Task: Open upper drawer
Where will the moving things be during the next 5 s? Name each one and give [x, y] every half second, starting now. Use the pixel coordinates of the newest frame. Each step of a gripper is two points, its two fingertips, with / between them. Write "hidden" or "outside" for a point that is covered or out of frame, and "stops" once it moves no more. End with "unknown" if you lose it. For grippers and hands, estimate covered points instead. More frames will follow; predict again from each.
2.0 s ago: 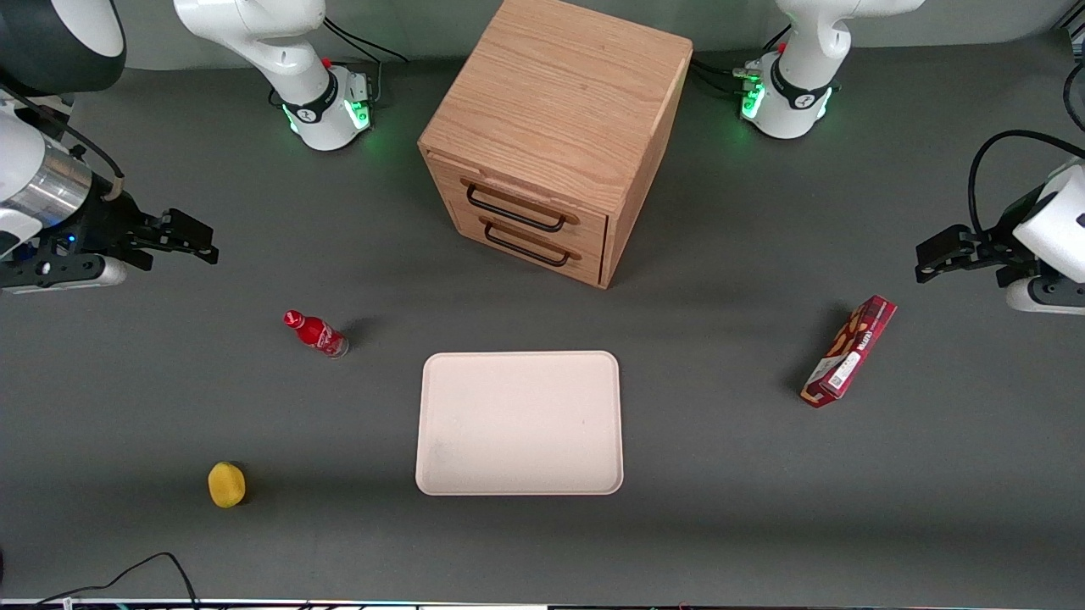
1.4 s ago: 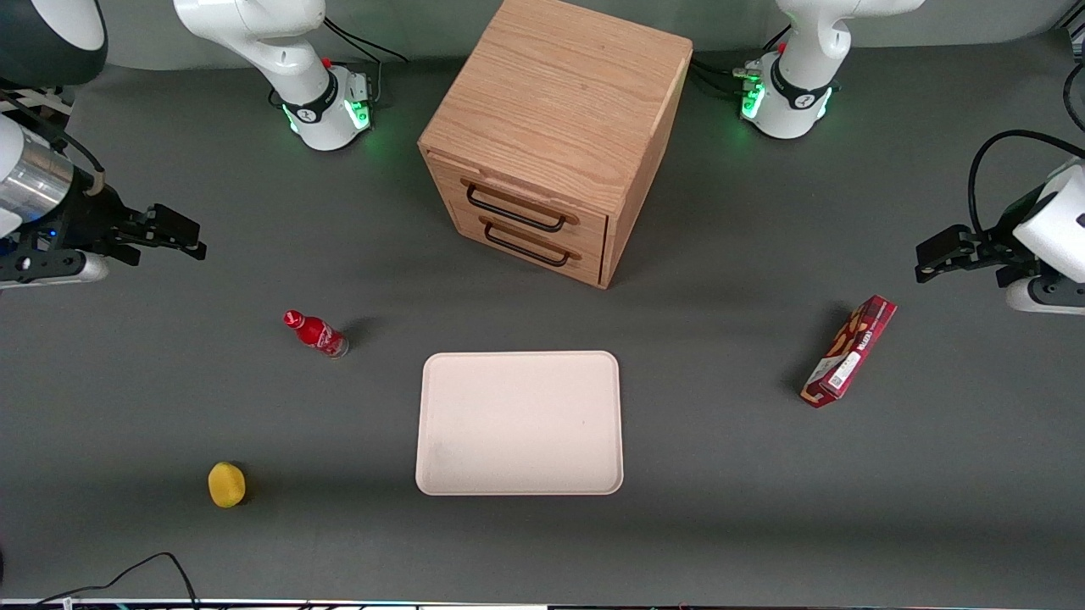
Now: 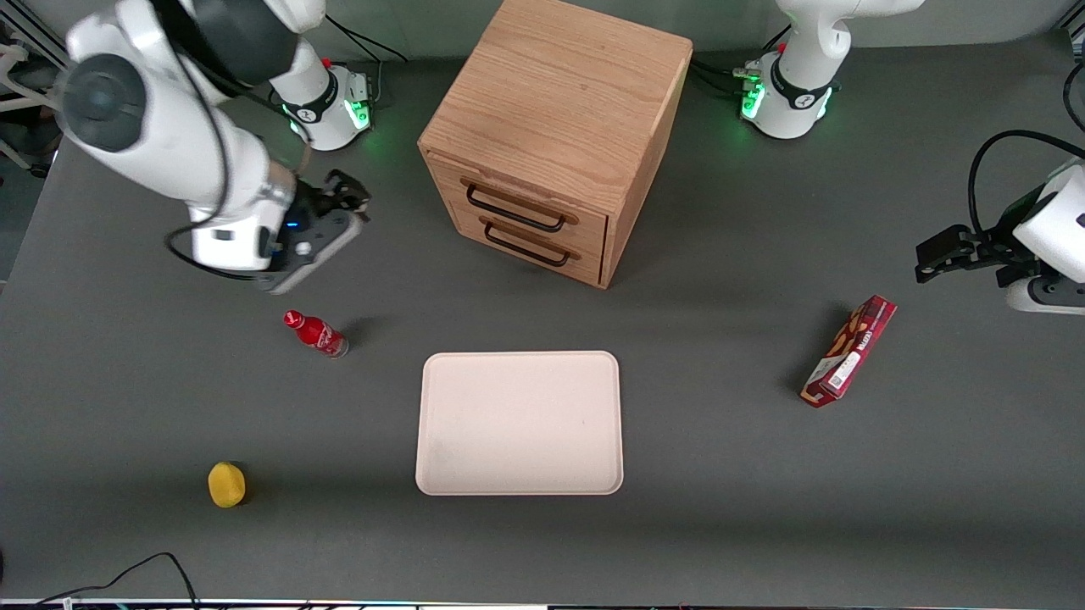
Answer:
gripper: [315, 258]/[364, 219] [391, 264]/[423, 213] [437, 268]/[459, 216] [457, 272]/[478, 221] [476, 265]/[495, 214] [482, 264]/[501, 213] [492, 263]/[511, 213] [501, 258]/[520, 209] [506, 259]/[524, 209] [500, 271]/[518, 222] [502, 273]/[520, 225]

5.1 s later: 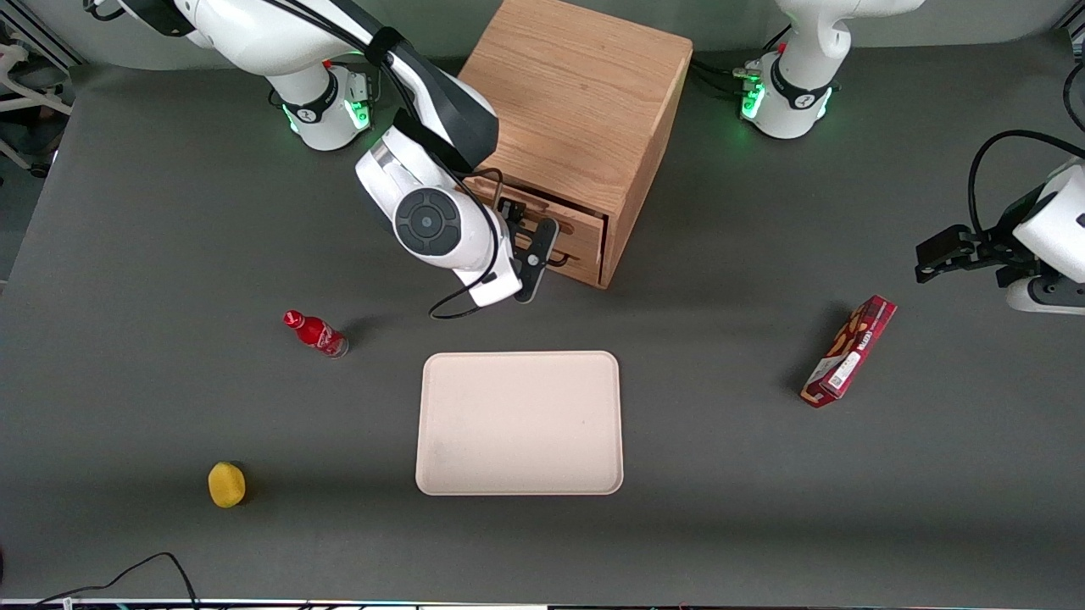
wooden upper drawer with black handle: [546, 142] [543, 150] [537, 160] [532, 170] [527, 182] [522, 194] [516, 206] [509, 218] [501, 234] [494, 248] [487, 262]
gripper: [501, 275]/[519, 226] [495, 284]/[514, 235] [488, 295]/[508, 246] [479, 303]/[500, 254] [461, 318]/[484, 269] [449, 330]/[473, 280] [451, 340]/[475, 290] [445, 357]/[471, 308] [432, 374]/[459, 325] [415, 391]/[444, 342] [405, 401]/[435, 352]

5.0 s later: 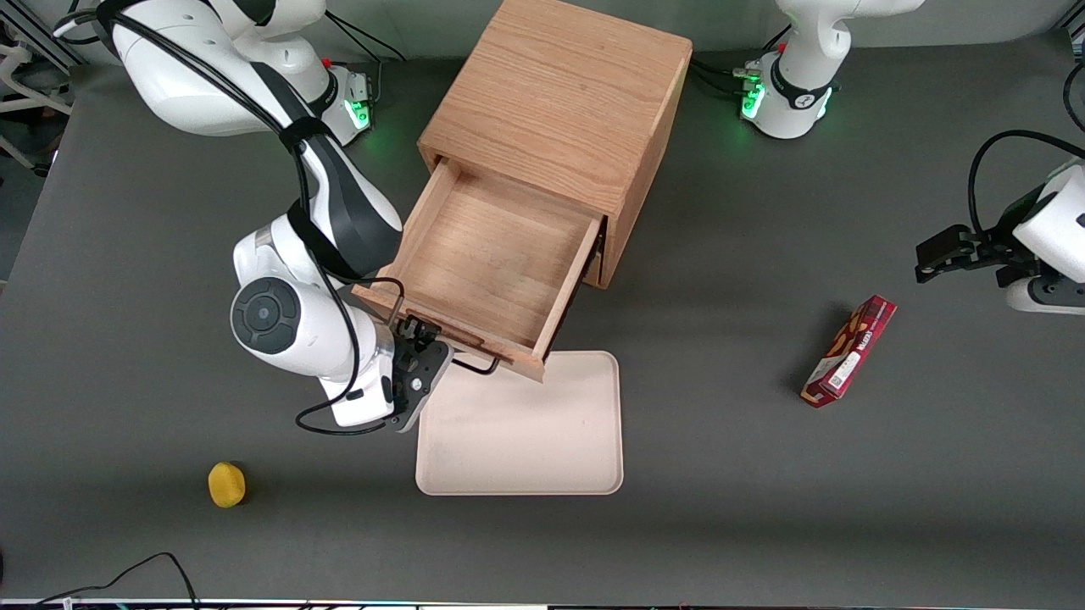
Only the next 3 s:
gripper: [405, 401]/[435, 352] [403, 392]/[434, 339] [312, 344]/[350, 284] [153, 278]/[205, 222] [87, 264]/[151, 228] [101, 254]/[165, 253] [122, 244]/[188, 243]

